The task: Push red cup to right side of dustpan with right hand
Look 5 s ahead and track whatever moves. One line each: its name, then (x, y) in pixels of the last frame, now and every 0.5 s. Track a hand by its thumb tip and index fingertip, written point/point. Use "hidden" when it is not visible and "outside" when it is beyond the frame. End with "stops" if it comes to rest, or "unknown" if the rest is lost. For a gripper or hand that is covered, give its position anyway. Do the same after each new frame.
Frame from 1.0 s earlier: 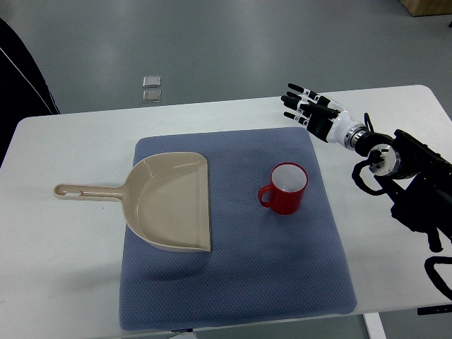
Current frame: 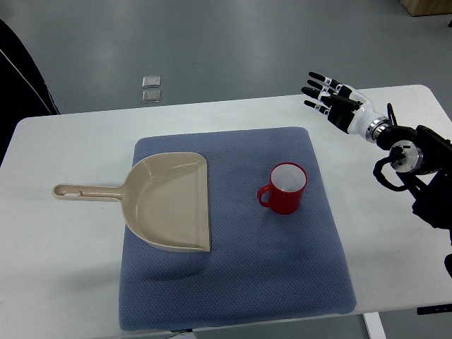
red cup: (285, 189) (285, 189) (285, 189) (285, 189) (285, 189) (283, 191) (277, 195) (259, 199) (237, 209) (227, 215) (228, 218)
black and white robot hand: (302, 90)/(309, 73) (318, 115)/(318, 88) (335, 141)/(326, 103) (330, 181)/(316, 144) (311, 192)/(296, 154) (288, 203)/(274, 164) (269, 210)/(255, 170) (249, 213)/(237, 171) (228, 221)/(216, 177) (217, 227)/(206, 182) (216, 225)/(201, 178)

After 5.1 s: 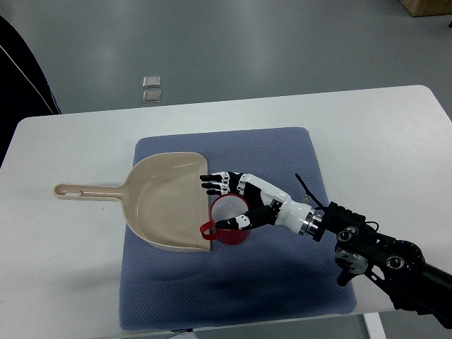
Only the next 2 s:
black and white robot hand: (216, 225)/(201, 177) (242, 193)/(226, 147) (280, 137)/(275, 107) (290, 114)/(292, 97) (290, 105)/(292, 92)

